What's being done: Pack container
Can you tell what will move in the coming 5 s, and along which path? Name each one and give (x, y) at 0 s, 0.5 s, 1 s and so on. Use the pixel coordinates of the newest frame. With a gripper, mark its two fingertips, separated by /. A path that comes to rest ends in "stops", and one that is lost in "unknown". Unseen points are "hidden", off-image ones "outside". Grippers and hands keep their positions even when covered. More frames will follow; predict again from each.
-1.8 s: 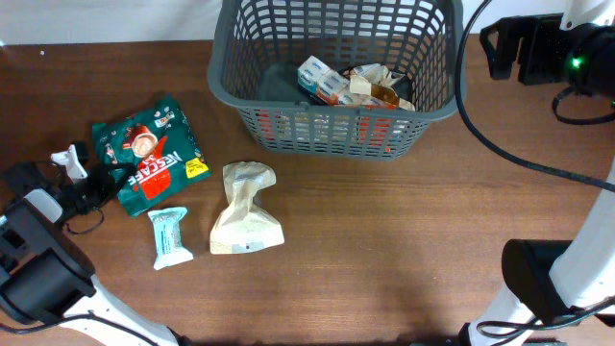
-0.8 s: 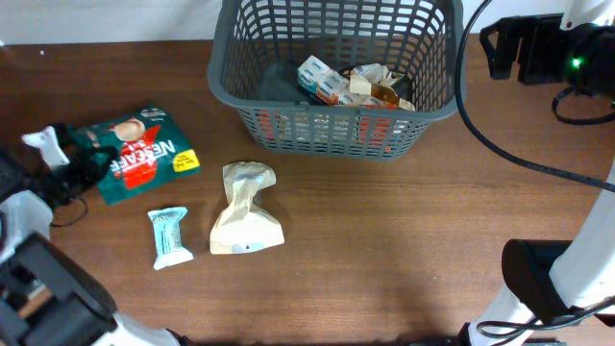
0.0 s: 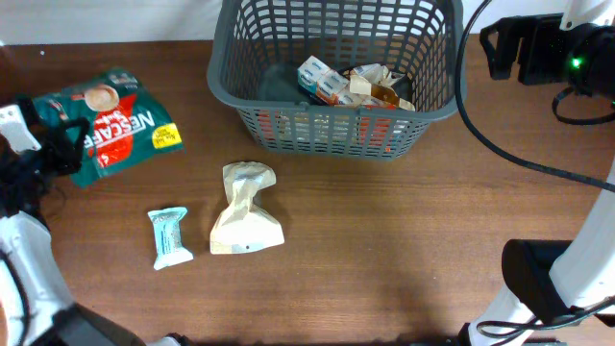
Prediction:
green Nescafe coffee bag: (109, 126) (83, 76) (118, 48) (197, 31) (275, 26) (307, 26) (317, 31) (312, 60) (314, 77) stops
robot's left gripper: (81, 122)/(83, 122) (51, 83)/(53, 83) (69, 44)/(71, 45) (161, 23)/(163, 24) (250, 25)/(251, 27) outside (293, 4)/(295, 5) outside/(315, 6) outside (115, 44)/(144, 34) (128, 152)/(155, 137)

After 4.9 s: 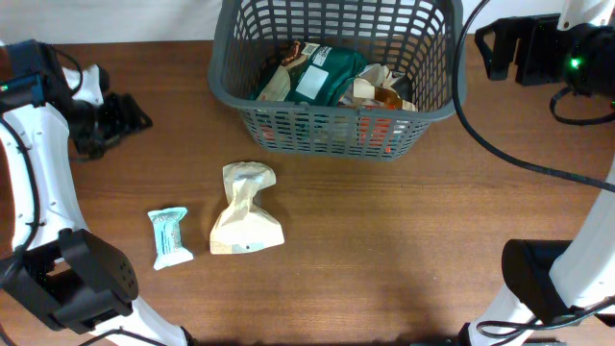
robot's left gripper: (125, 137)/(152, 123) (140, 175)/(176, 164) (166, 213)/(204, 202) (166, 248)/(202, 234) (169, 258)/(204, 242) (157, 252)/(192, 237) (156, 238)/(191, 224) (157, 234)/(192, 220) (157, 231)/(191, 216) (171, 227)/(179, 224) (177, 220)/(179, 219)

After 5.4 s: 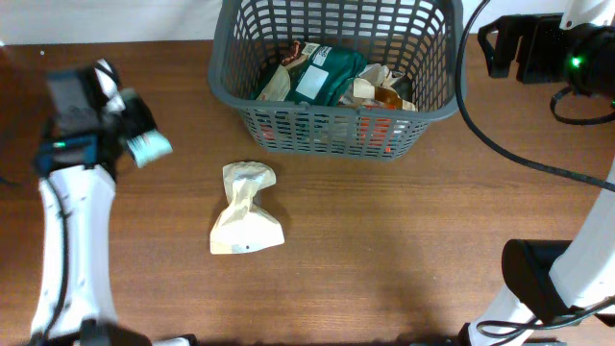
small light teal packet: (140, 133) (193, 35) (259, 32) (264, 59) (266, 68) stops
robot's left gripper: (134, 107)/(137, 106) outside (290, 5)/(293, 7) (277, 9)/(308, 25) outside (119, 137)/(177, 132) (193, 209)/(241, 204) (216, 244)/(267, 241) (219, 259)/(266, 251) (226, 242)/(270, 234) (222, 238)/(265, 230)

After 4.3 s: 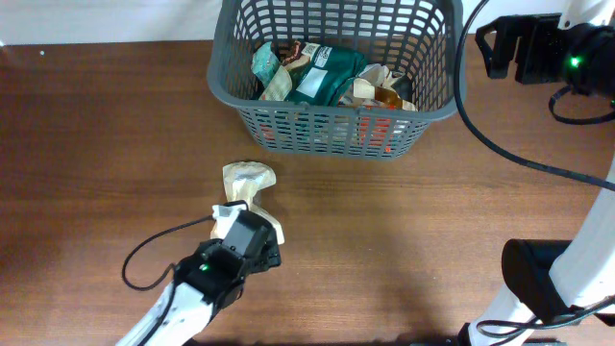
crumpled cream paper pouch: (247, 210) (246, 209) (246, 208) (245, 207) (245, 207) (245, 207) (245, 207) (245, 207) (241, 212) (222, 202) (202, 165)
robot's left gripper: (224, 248)/(269, 240) (224, 238)/(267, 228) (226, 216)/(270, 210) (203, 214)/(243, 202) (218, 215)/(253, 207) (221, 203)/(256, 197) (218, 208)/(252, 201) (218, 205)/(251, 199) (222, 207)/(252, 201) (233, 203)/(236, 203) (174, 175)/(178, 174)

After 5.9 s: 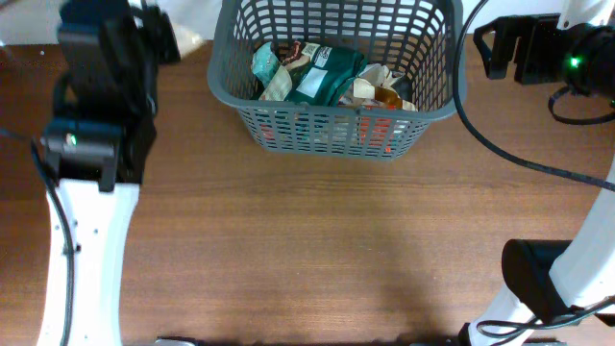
crumpled cream paper pouch: (165, 23) (214, 2) (303, 16) (304, 52) (286, 61) (275, 66) stops
robot's left gripper: (129, 1)/(135, 1) outside outside (293, 38)/(305, 42) (266, 29)/(313, 47) (202, 12)/(266, 30) (129, 50)/(207, 55) (104, 104)/(184, 98) (109, 235)/(174, 218) (127, 241)/(184, 221) (160, 221)/(210, 201)
robot's right gripper: (476, 35)/(542, 30) (476, 35)/(542, 30) (476, 35)/(542, 30) (476, 35)/(542, 30) (476, 35)/(542, 30) (501, 47)/(578, 37) (512, 176)/(592, 172) (515, 282)/(596, 280) (510, 318)/(590, 314) outside (474, 327)/(543, 325)

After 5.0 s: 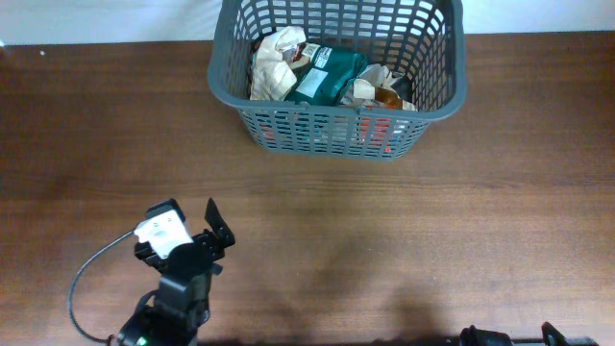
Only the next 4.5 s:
robot's right gripper: (474, 327)/(543, 325) (467, 288)/(530, 290) (468, 287)/(530, 289) (468, 287)/(530, 289) (475, 251)/(544, 243) (422, 227)/(476, 198) (403, 226)/(448, 200) (401, 229)/(444, 206) stops

